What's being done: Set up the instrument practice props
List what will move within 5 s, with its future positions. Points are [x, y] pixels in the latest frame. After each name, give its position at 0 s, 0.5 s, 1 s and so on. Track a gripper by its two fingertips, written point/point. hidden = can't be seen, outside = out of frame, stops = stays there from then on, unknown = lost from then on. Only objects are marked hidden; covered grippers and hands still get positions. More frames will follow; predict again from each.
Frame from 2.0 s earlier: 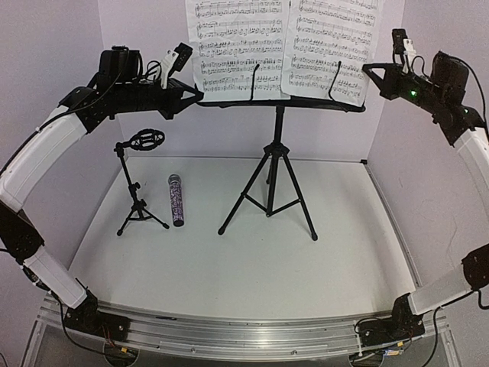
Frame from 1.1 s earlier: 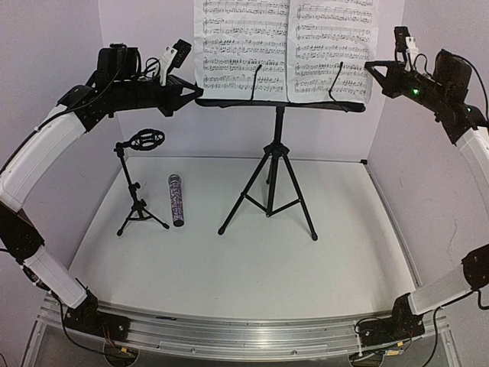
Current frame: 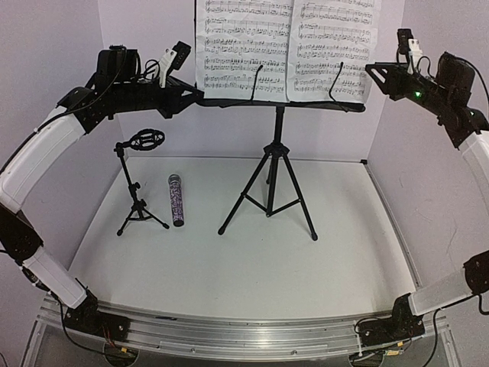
purple glitter microphone: [176, 200] [176, 200] [176, 200] [176, 200] [176, 200] [176, 200] [176, 200] [177, 200] [180, 205] [182, 210] [183, 205]
robot's left gripper: [199, 93]/[202, 95] [193, 89]/[200, 94] [156, 80]/[176, 88] [129, 136]/[143, 141] [184, 220]/[198, 233] [184, 202]/[206, 209] [163, 204]/[184, 207] [168, 213]/[184, 215] [174, 220]/[183, 220] [171, 225]/[182, 225] [169, 225]/[178, 225]
robot's right gripper: [367, 67]/[375, 66] [368, 67]/[382, 66] [383, 98]/[408, 104] [385, 146]/[410, 159] [378, 169]/[402, 183] [381, 174]/[405, 187] [383, 172]/[407, 185] [383, 172]/[406, 184] [384, 168]/[407, 180] [371, 165]/[388, 178] [370, 162]/[378, 182]

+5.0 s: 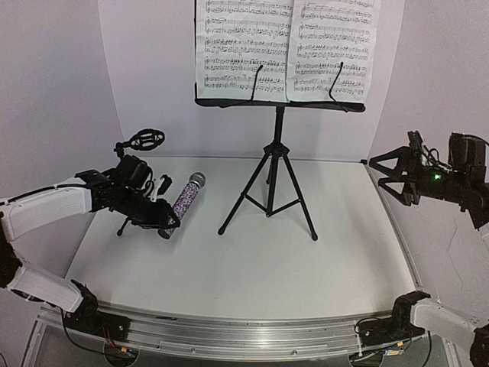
purple glitter microphone: [183, 204] [175, 196] [172, 196] [177, 197] [182, 198] [182, 196] [170, 184] [154, 130] [144, 81] [143, 82] [142, 85]
robot's left gripper: [169, 225]/[178, 225] [162, 221]/[169, 222] [158, 224]/[164, 226] [159, 218]/[165, 222] [162, 187]/[170, 200] [176, 174]/[178, 187] [180, 164]/[179, 173] [168, 122]/[174, 129] [145, 39]/[157, 44] [141, 75]/[151, 77] [143, 63]/[154, 66]
robot's right gripper: [370, 162]/[378, 182] [244, 237]/[266, 232] [167, 207]/[194, 205] [161, 186]/[168, 187] [176, 211]/[184, 204] [173, 211]/[178, 200] [160, 196]/[166, 186] [156, 193]/[176, 167] [172, 208]/[192, 182] [176, 210]/[196, 183] [176, 210]/[196, 183]

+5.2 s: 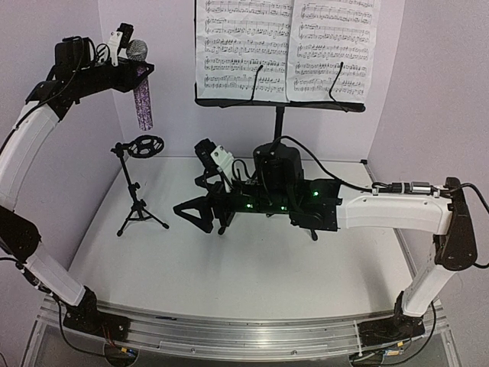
purple glitter microphone: [141, 83] [138, 96] [142, 96] [143, 96] [147, 122] [146, 136] [146, 141] stops
robot's left gripper: [143, 66]/[153, 68] [141, 76]/[150, 78] [144, 78]/[154, 80] [145, 79]/[155, 82] [150, 103]/[159, 106] [148, 119]/[157, 122] [148, 126]/[156, 130] [146, 129]/[163, 135] [128, 106]/[150, 116] [85, 138]/[111, 143] [99, 198]/[123, 196]
robot's right gripper: [176, 210]/[196, 183] [177, 211]/[197, 185] [177, 212]/[198, 185] [177, 212]/[198, 186] [177, 212]/[198, 186] [178, 213]/[198, 186] [178, 213]/[198, 187] [178, 213]/[199, 187] [184, 218]/[206, 192] [277, 213]/[307, 203] [379, 216]/[406, 226]

